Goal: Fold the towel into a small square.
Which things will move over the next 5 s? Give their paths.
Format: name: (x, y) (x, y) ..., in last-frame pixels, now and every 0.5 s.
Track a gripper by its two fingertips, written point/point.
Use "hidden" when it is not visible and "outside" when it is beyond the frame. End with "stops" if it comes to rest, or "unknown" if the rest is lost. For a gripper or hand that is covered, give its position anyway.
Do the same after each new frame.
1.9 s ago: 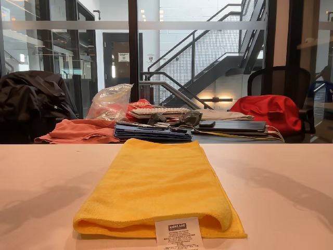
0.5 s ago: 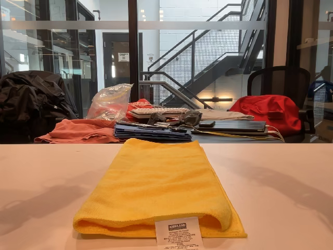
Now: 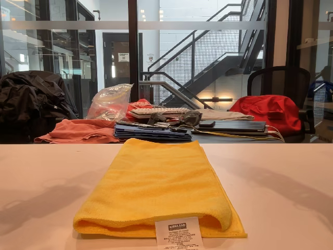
left gripper: outside outside outside outside outside (62, 99)/(90, 71) (68, 93)/(105, 62) (65, 114)/(89, 99) (49, 104)/(68, 93) (31, 84)/(48, 74) (21, 82)/(39, 72)
right gripper: outside outside outside outside outside (258, 22)/(276, 37) (265, 82)/(294, 94) (273, 120)/(309, 127) (246, 168)/(282, 171) (210, 219)/(244, 218) (216, 226)/(240, 225)

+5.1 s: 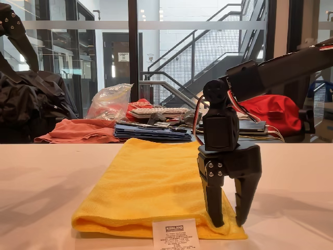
yellow towel: (159, 192) (153, 192) (150, 192) (153, 191) (155, 191) (157, 191) (156, 190) (152, 182) (161, 184) (175, 181) (191, 174)
left gripper: (20, 82)/(37, 72) (16, 81)/(33, 72) (17, 82)/(35, 73) (32, 106)/(49, 98) (47, 130)/(64, 123) (60, 144)/(75, 137) (66, 142)/(79, 133) (42, 115)/(52, 109) (37, 99)/(45, 94) (36, 100)/(44, 95) (39, 110)/(48, 102)
right gripper: (219, 227)/(240, 226) (201, 229)/(237, 229) (196, 226)/(224, 229) (203, 225)/(226, 226) (211, 224)/(227, 223) (216, 223)/(228, 222) (214, 218)/(227, 217) (198, 149)/(213, 151) (190, 118)/(207, 119) (193, 106)/(205, 106) (220, 99)/(230, 101)

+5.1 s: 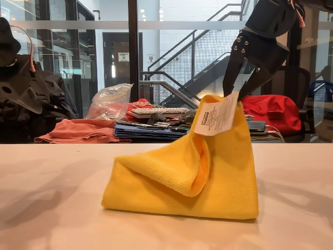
yellow towel: (195, 172) (194, 179) (193, 184) (190, 185) (191, 184) (200, 182) stops
left gripper: (41, 113)/(49, 104) (48, 101)/(56, 93) (54, 92)/(62, 83) (58, 94)/(65, 80) (61, 95)/(69, 80) (70, 90)/(78, 77) (66, 78)/(73, 64) (59, 63)/(66, 50) (55, 56)/(61, 43) (56, 60)/(62, 48) (56, 61)/(63, 49)
right gripper: (227, 98)/(237, 101) (230, 118)/(241, 121) (232, 137)/(243, 140) (231, 151)/(240, 155) (230, 157)/(245, 163) (232, 106)/(253, 119) (229, 115)/(248, 125) (225, 142)/(240, 146) (219, 161)/(234, 162) (211, 170)/(231, 170) (215, 168)/(227, 168)

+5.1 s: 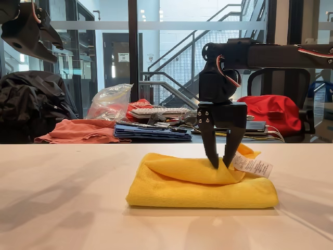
yellow towel: (201, 182) (200, 177) (197, 170) (195, 164) (194, 166) (195, 171) (196, 172) stops
left gripper: (56, 61)/(63, 49) (51, 54)/(57, 42) (42, 40)/(48, 26) (35, 45)/(40, 31) (35, 53)/(40, 40) (27, 53)/(32, 40) (23, 54)/(28, 41) (20, 54)/(24, 42) (48, 64)/(52, 51) (88, 87)/(93, 76) (136, 127)/(139, 121)
right gripper: (216, 168)/(226, 167) (193, 143)/(204, 144) (166, 114)/(182, 119) (159, 83)/(185, 101) (160, 89)/(184, 108) (160, 105)/(182, 124) (160, 108)/(183, 126) (159, 111)/(183, 128) (201, 108)/(212, 117) (243, 95)/(245, 97) (270, 67)/(273, 70)

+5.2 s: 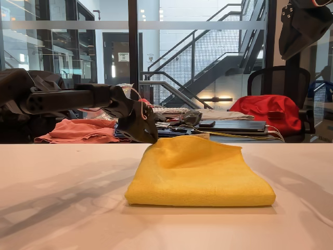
left gripper: (155, 143)/(158, 139) (153, 157)/(157, 153) (148, 134)/(151, 124) (111, 74)/(128, 52) outside outside outside outside outside (95, 68)/(105, 55) outside
right gripper: (281, 56)/(284, 59) (281, 56)/(284, 59) (284, 56)/(287, 60) (261, 45)/(274, 60) outside outside outside outside outside outside outside

